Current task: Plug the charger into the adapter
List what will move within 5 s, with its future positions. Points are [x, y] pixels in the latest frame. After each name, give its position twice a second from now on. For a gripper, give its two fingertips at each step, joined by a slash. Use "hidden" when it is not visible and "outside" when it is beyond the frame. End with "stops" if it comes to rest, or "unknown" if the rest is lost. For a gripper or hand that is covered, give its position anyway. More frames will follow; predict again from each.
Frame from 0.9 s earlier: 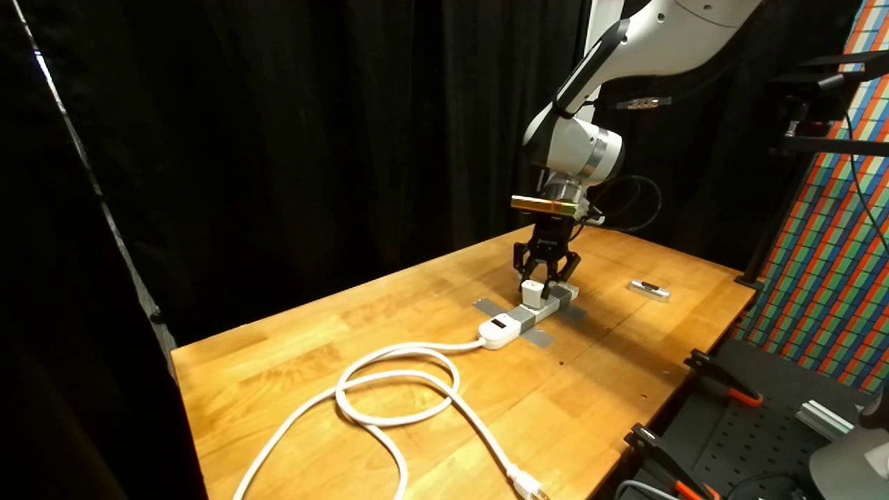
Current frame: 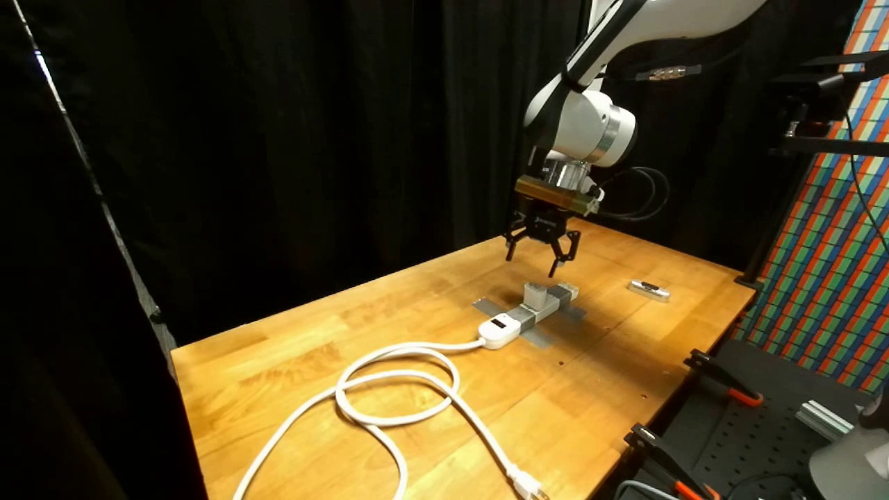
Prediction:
gripper: [550, 278]/[511, 263] [552, 274]/[526, 269] [547, 273]/[543, 273] [550, 278]/[544, 277] [536, 285]/[531, 284] [528, 283]/[524, 282] [534, 288]/[529, 286] stops

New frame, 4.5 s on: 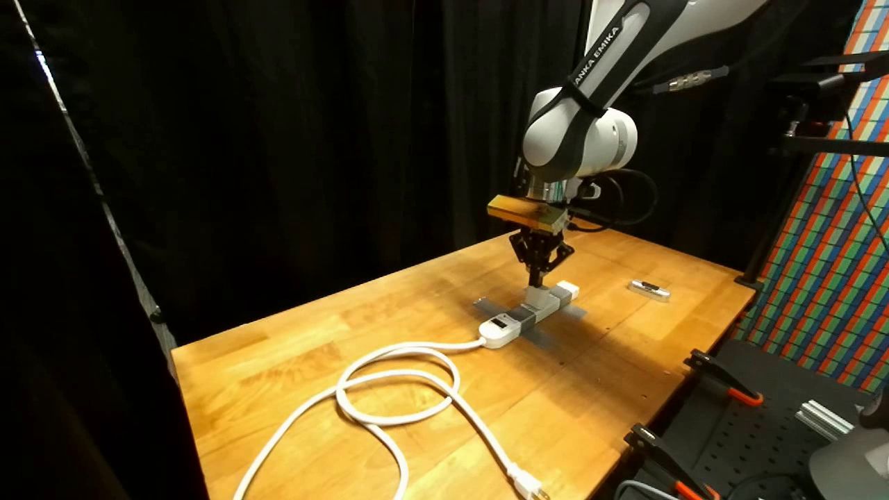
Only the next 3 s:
gripper: [538, 286]/[534, 285] [538, 287]/[533, 286] [539, 287]/[534, 286] [539, 287]/[533, 286] [539, 288]/[532, 287] [575, 314]/[542, 309] [586, 287]/[539, 280]

